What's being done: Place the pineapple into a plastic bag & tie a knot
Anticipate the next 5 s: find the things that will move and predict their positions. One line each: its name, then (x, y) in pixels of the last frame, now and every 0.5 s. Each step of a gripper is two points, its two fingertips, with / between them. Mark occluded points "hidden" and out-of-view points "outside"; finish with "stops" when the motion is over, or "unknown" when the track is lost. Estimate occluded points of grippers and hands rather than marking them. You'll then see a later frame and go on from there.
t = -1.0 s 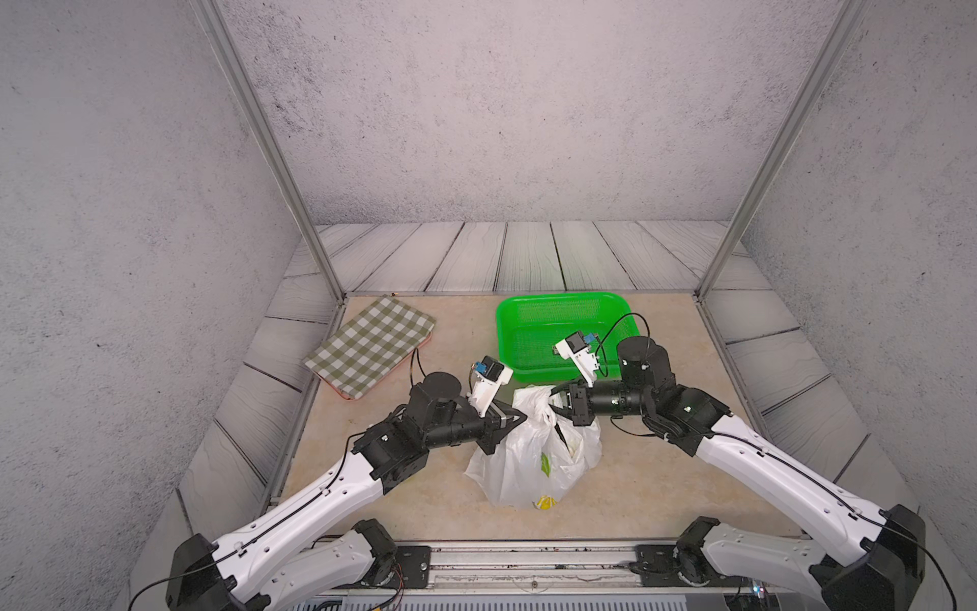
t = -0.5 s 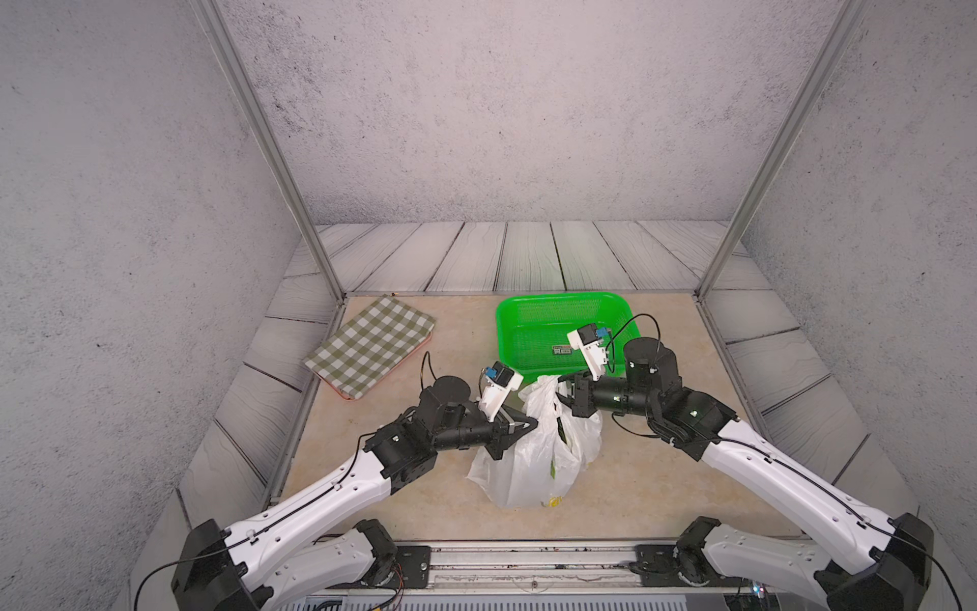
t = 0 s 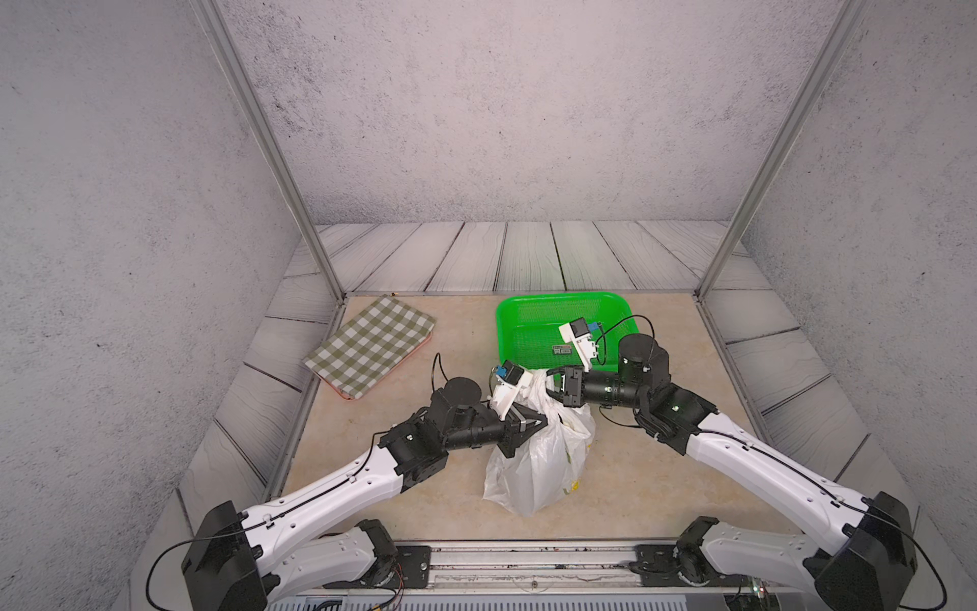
robot's left gripper: (548, 421)/(549, 421) (509, 413)/(519, 421) (518, 395)/(525, 398) (522, 384)/(526, 383) (525, 381)/(525, 381) (523, 380)/(524, 380) (523, 381)/(524, 381) (523, 381)/(524, 381) (523, 381)/(524, 381) (518, 382)/(519, 382) (484, 366)/(485, 366)
robot's right gripper: (529, 380)/(529, 380) (526, 376)/(526, 376) (526, 376)/(526, 376) (526, 377)/(526, 377) (526, 380)/(527, 380) (551, 383)/(564, 377) (555, 405)/(563, 400) (542, 403)/(550, 399) (536, 397)/(540, 395) (547, 412)/(547, 411) (569, 441)/(570, 440)

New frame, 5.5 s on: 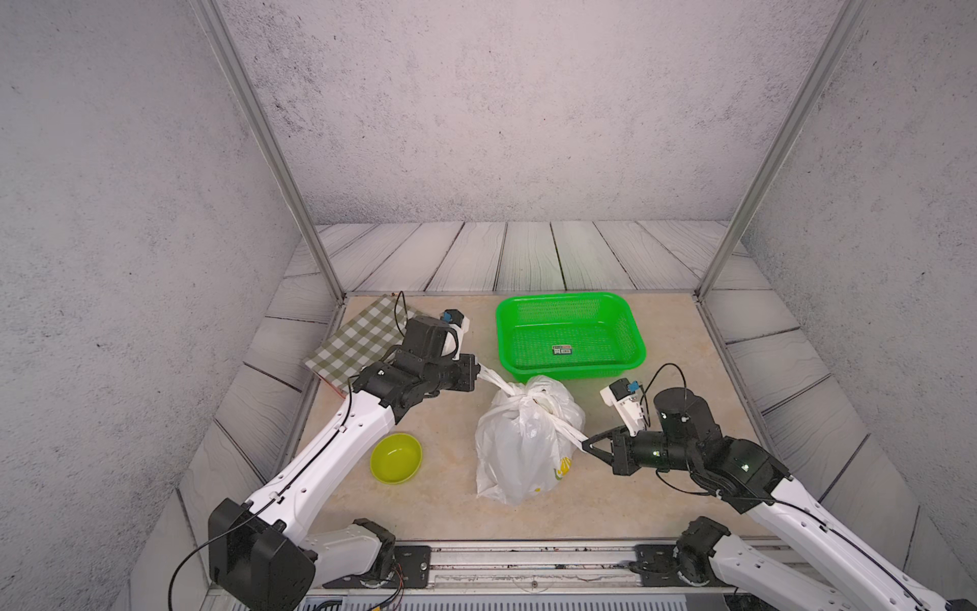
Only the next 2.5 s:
robot's left gripper: (476, 366)/(477, 366) (435, 350)/(475, 351) (404, 320)/(449, 323) (365, 389)/(405, 382) (374, 382)/(412, 379) (372, 378)/(410, 375)
robot's right gripper: (584, 446)/(584, 446) (596, 403)/(631, 395) (614, 342)/(661, 337) (653, 383)/(694, 387) (646, 375)/(686, 381) (645, 373)/(684, 379)

